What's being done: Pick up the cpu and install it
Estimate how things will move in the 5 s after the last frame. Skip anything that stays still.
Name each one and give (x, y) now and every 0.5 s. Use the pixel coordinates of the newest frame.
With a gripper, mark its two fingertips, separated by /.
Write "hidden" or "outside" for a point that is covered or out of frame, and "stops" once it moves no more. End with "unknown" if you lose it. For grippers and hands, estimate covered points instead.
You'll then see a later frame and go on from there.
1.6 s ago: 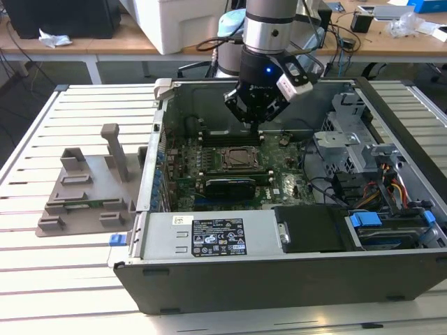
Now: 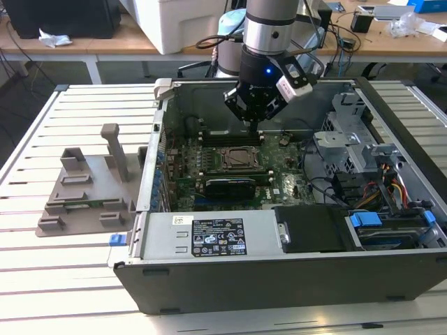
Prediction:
gripper: (249, 137)/(248, 137) (249, 137)/(248, 137) (250, 147)/(250, 147) (248, 149)/(248, 149) (246, 155)/(246, 155) (242, 160)/(242, 160) (236, 164)/(236, 164) (233, 168)/(233, 168) (224, 172)/(224, 172) (217, 172)/(217, 172) (216, 171)/(216, 171)

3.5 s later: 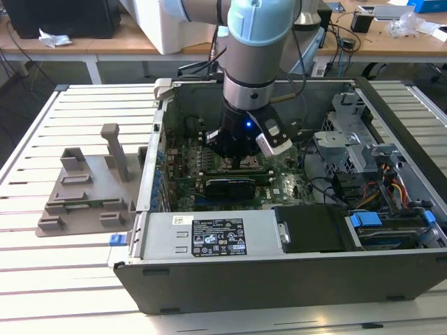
gripper: (233, 168)/(233, 168) (224, 172)/(224, 172) (217, 172)/(217, 172) (216, 171)/(216, 171) (216, 170)/(216, 170) (216, 170)/(216, 170) (217, 168)/(217, 168) (227, 165)/(227, 165) (237, 164)/(237, 164) (240, 164)/(240, 164) (240, 158)/(240, 158)

